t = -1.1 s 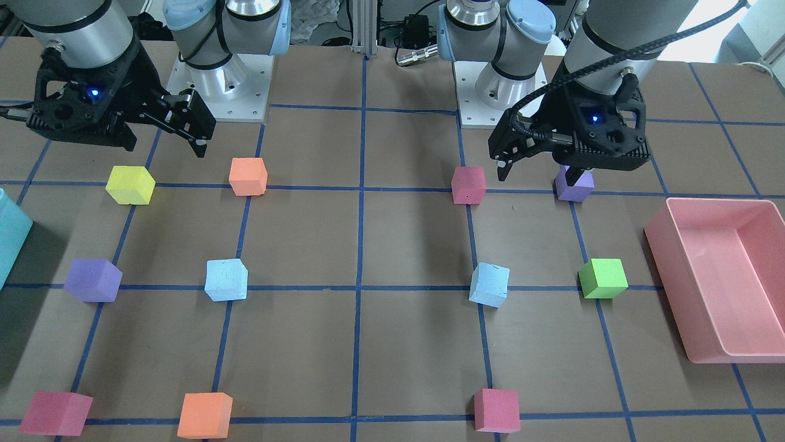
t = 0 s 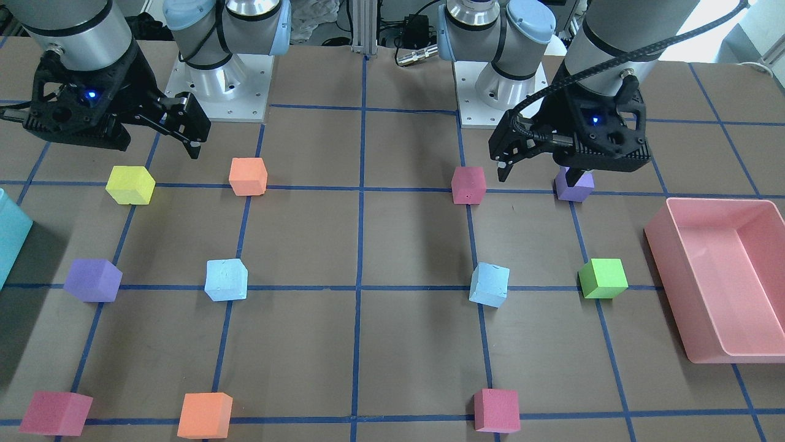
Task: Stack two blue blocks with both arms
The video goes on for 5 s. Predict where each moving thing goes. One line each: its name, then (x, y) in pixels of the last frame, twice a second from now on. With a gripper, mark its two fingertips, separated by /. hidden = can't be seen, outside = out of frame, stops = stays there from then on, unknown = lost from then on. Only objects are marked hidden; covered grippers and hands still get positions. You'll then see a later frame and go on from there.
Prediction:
light blue block: (226, 280) (226, 280) (226, 280) (226, 280) (226, 280) (227, 283) (230, 289) (233, 296) (282, 329) (330, 356) (355, 365)
robot's left gripper: (565, 183)/(503, 178) (565, 183)/(503, 178) (563, 183)/(502, 179) (551, 189)/(493, 185) (535, 206)/(481, 202) (524, 230)/(474, 226) (512, 266)/(466, 260) (511, 281)/(466, 274) (510, 283)/(466, 276) (512, 284)/(468, 278) (506, 287)/(471, 283)
robot's right gripper: (195, 154)/(129, 147) (203, 172)/(140, 165) (211, 230)/(152, 224) (227, 259)/(173, 258) (242, 267)/(194, 268) (246, 272)/(200, 273) (240, 279)/(209, 281) (243, 290)/(215, 292) (295, 328)/(266, 328) (350, 354)/(321, 353) (366, 360)/(338, 358)

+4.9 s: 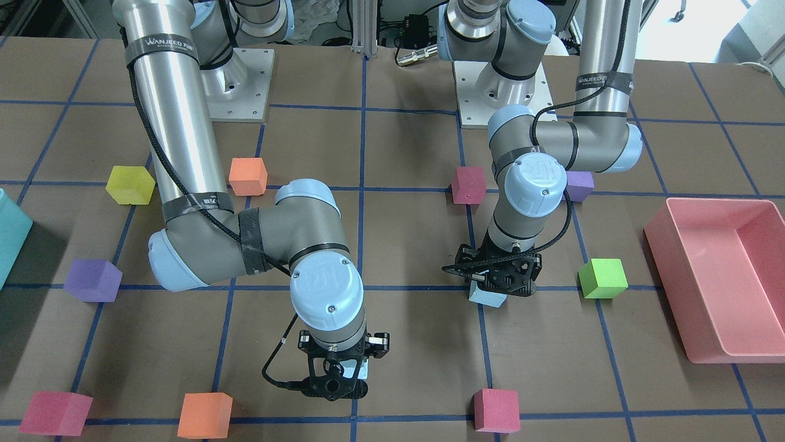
light blue block: (489, 285) (490, 288) (491, 292) (476, 302) (458, 313) hidden hidden hidden (356, 360) stops
robot's left gripper: (509, 286)/(469, 281) (501, 289)/(477, 286) (504, 292)/(479, 289) (497, 298)/(473, 297) (469, 314)/(442, 314) (416, 344)/(387, 346) (388, 356)/(358, 359) (376, 358)/(347, 361) (374, 361)/(345, 364) (389, 353)/(336, 360) (491, 324)/(429, 324)
robot's right gripper: (364, 358)/(337, 356) (367, 364)/(340, 363) (374, 363)/(332, 361) (359, 342)/(306, 339) (281, 275)/(222, 274) (234, 197)/(176, 195) (209, 178)/(149, 174) (210, 166)/(151, 161) (203, 144)/(143, 137) stops

